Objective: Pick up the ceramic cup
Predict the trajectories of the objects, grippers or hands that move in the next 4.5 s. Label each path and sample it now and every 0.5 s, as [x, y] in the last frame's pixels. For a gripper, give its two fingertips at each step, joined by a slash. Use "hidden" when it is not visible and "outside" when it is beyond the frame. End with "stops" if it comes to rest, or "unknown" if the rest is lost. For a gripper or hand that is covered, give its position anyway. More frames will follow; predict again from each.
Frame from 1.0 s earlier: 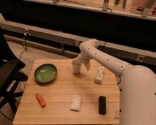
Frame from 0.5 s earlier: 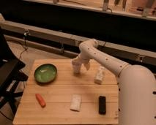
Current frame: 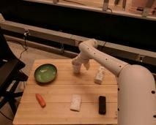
white cup: [77, 66] [77, 65] [76, 65] [76, 64] [75, 61] [76, 59] [75, 58] [75, 57] [75, 56] [75, 56]
robot's right gripper: [87, 70]/[75, 62] [87, 70]/[75, 62] [84, 68]/[79, 65] [81, 66]/[80, 65] [81, 63]/[80, 62] [81, 61]/[81, 61] [81, 60]/[80, 60] [82, 60]/[81, 59] stops

